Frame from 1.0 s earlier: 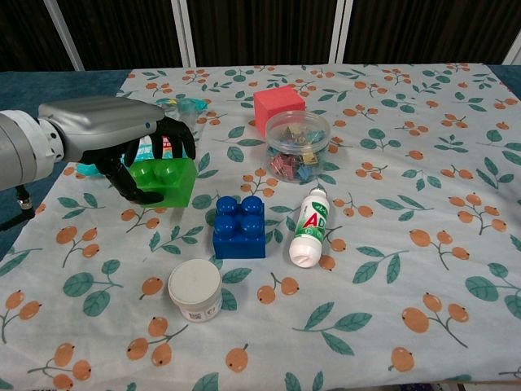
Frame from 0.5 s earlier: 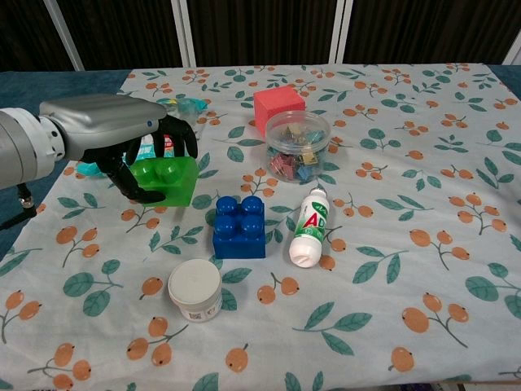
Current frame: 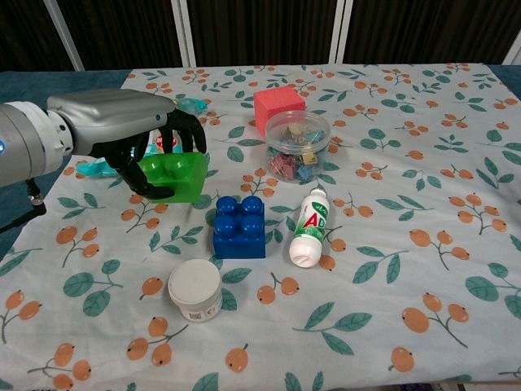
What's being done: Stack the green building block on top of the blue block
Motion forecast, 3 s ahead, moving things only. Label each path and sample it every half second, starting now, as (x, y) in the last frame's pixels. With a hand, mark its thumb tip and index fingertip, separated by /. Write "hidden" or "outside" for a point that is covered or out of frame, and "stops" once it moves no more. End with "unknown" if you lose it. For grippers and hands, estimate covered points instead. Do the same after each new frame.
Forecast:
green building block: (173, 177) (217, 178) (233, 179) (238, 189) (234, 199) (232, 200) (230, 194)
blue building block: (239, 229) (239, 229) (239, 229) (239, 229) (234, 234) (232, 235) (227, 229)
five-fingered robot hand: (172, 193)/(203, 152) (215, 193)/(243, 151) (234, 194)/(261, 152) (239, 204)/(265, 163) (236, 214)/(262, 173) (233, 216)/(260, 175) (217, 188)/(256, 115)

